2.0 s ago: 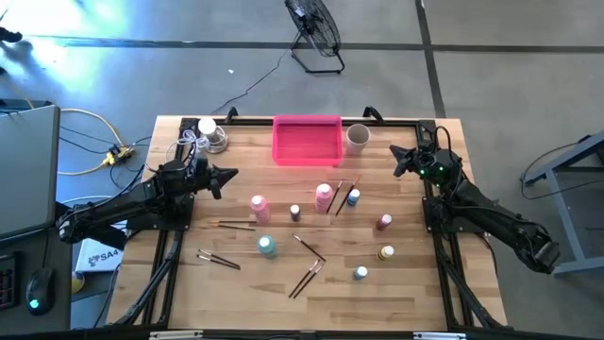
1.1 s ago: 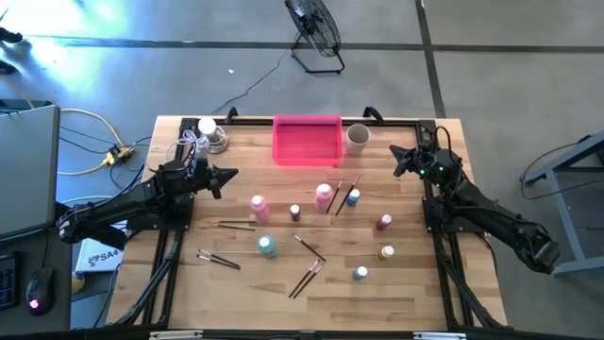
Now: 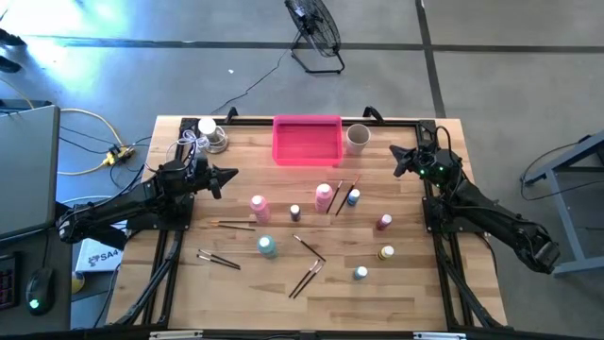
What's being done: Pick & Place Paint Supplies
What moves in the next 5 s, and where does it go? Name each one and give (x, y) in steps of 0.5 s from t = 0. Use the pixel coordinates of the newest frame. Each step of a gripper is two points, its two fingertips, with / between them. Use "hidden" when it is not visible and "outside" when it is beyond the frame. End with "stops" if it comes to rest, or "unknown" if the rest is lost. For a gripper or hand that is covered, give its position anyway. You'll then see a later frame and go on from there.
robot's left gripper: (238, 172)/(238, 172) (238, 172)/(238, 172) (238, 172)/(238, 172) (238, 171)/(238, 171) (237, 166)/(237, 166) (236, 167)/(236, 167) (236, 172)/(236, 172) (237, 186)/(237, 186) (239, 195)/(239, 195) (235, 190)/(235, 190) (236, 197)/(236, 197)
robot's right gripper: (390, 147)/(390, 147) (390, 147)/(390, 147) (387, 147)/(387, 147) (387, 148)/(387, 148) (384, 152)/(384, 152) (384, 152)/(384, 152) (381, 155)/(381, 155) (374, 166)/(374, 166) (365, 175)/(365, 175) (371, 165)/(371, 165) (374, 161)/(374, 161)

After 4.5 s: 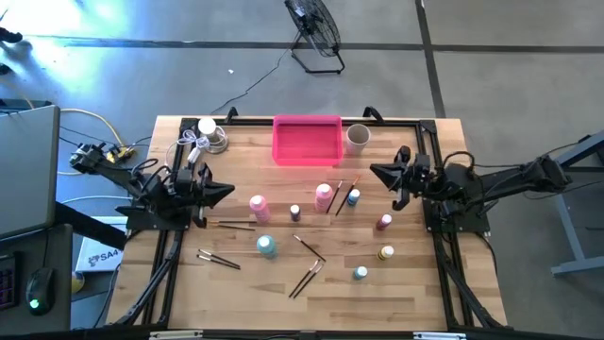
robot's left gripper: (235, 190)/(235, 190) (236, 197)/(236, 197) (236, 182)/(236, 192) (233, 175)/(233, 185) (235, 173)/(238, 186) (242, 186)/(245, 198) (241, 193)/(245, 205) (246, 198)/(249, 210) (246, 201)/(249, 213) (242, 190)/(245, 202) (250, 191)/(252, 203)

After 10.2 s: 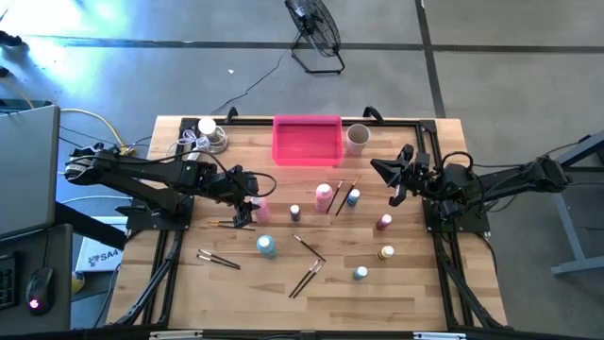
pink paint bottle: (261, 210) (261, 210) (261, 210) (261, 210) (261, 210) (261, 210) (260, 206) (260, 202) (260, 195) (267, 163) (286, 130)
robot's left gripper: (257, 196)/(259, 207) (257, 198)/(259, 205) (257, 197)/(259, 206) (257, 197)/(259, 206) (257, 197)/(259, 206) (258, 200)/(259, 206) (258, 200)/(259, 207) (260, 198)/(261, 206) (255, 181)/(257, 189) (261, 145)/(265, 152) (284, 110)/(288, 116)

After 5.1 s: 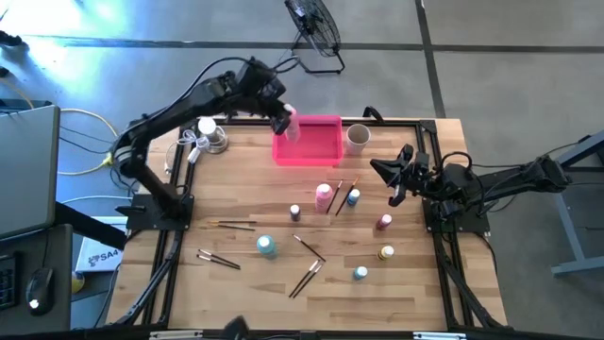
pink paint bottle: (291, 124) (293, 124) (295, 124) (298, 123) (301, 123) stops
robot's left gripper: (286, 107)/(290, 112) (291, 102)/(296, 106) (295, 106)/(299, 110) (296, 106)/(300, 111) (300, 105)/(304, 109) (302, 108)/(307, 112) (301, 107)/(307, 113) (301, 108)/(307, 114) (300, 104)/(310, 115) (302, 97)/(313, 108) (300, 92)/(311, 103)

